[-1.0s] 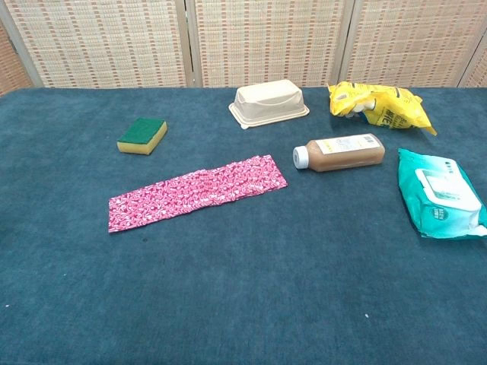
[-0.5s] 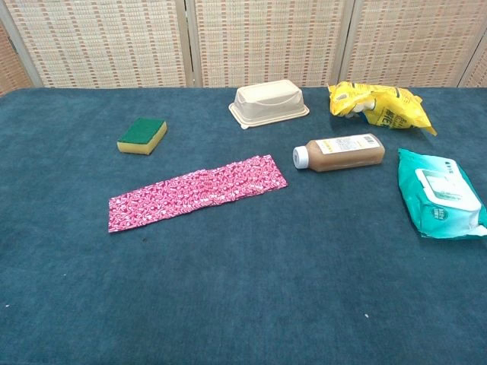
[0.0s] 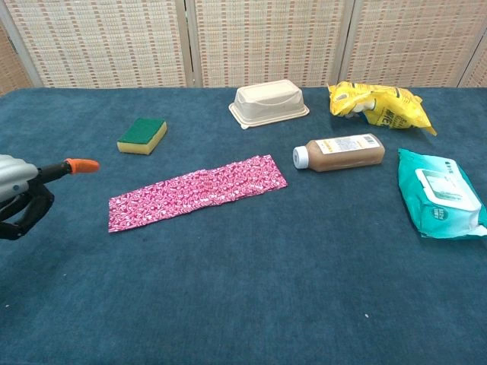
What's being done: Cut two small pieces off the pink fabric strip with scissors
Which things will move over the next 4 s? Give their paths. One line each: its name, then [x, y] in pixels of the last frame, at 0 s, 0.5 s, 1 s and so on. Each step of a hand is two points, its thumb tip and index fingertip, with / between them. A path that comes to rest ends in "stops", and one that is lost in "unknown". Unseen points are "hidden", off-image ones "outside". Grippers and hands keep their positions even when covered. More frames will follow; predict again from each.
pink patterned card: [126, 211] [126, 211] [126, 212] [96, 209] [52, 202] [39, 198] stops
pink patterned card: [139, 207] [139, 207] [139, 207] [139, 207] [139, 207] [139, 207] [139, 207] [135, 209] [100, 222]
robot hand: [38, 186]/[98, 166] [78, 201]/[130, 186] [85, 216]/[131, 216] [52, 217]/[98, 216] [11, 212]/[59, 205] [27, 198]/[77, 179] [89, 214]/[138, 198] [95, 220]/[139, 216] [61, 228]/[104, 232]

